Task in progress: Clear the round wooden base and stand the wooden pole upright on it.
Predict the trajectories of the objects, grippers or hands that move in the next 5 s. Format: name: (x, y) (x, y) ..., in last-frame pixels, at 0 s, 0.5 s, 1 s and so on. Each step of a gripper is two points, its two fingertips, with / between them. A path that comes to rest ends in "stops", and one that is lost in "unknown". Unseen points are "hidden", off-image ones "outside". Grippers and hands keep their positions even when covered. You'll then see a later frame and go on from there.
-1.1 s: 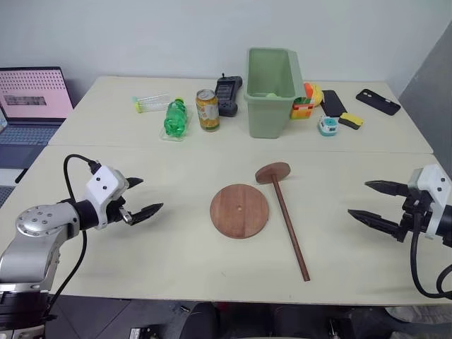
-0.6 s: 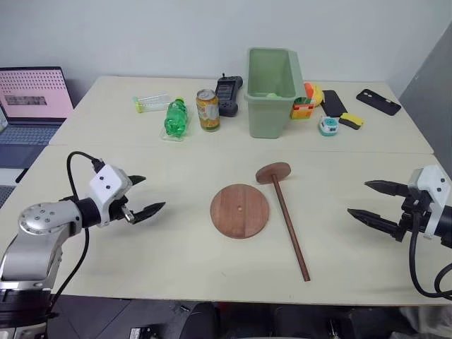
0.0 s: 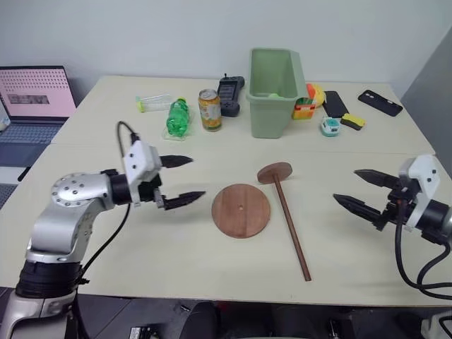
wooden pole with round cap: (285, 211) (285, 211) (285, 211) (298, 210) (306, 209) (307, 204) (282, 168) (256, 108) (240, 140) (238, 145) (236, 148)
left gripper: (194, 160)/(206, 192) (229, 190)/(229, 227) (227, 198)/(227, 235) (226, 198)/(226, 236) (227, 196)/(228, 233) (227, 192)/(228, 229) (213, 192)/(217, 228) (191, 199)/(196, 235) (194, 198)/(198, 234) stops
right gripper: (354, 172)/(333, 195) (305, 181)/(283, 195) (295, 184)/(274, 194) (290, 183)/(273, 194) (288, 190)/(280, 195) (290, 185)/(286, 190) (264, 155)/(259, 158) (235, 103)/(230, 107) (220, 138)/(217, 141) (218, 143)/(215, 145) (215, 147)/(213, 149)

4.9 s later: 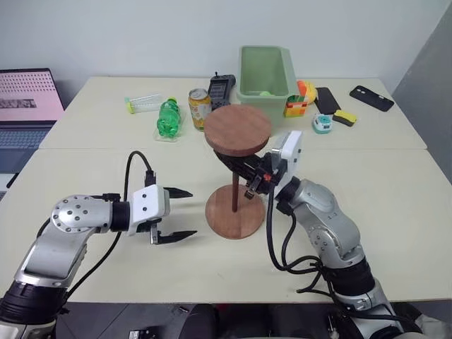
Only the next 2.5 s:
right gripper: (215, 146)/(213, 149) (215, 148)/(212, 151) (215, 153)/(212, 156) (215, 157)/(212, 160) (216, 153)/(213, 155) (228, 177)/(220, 187)

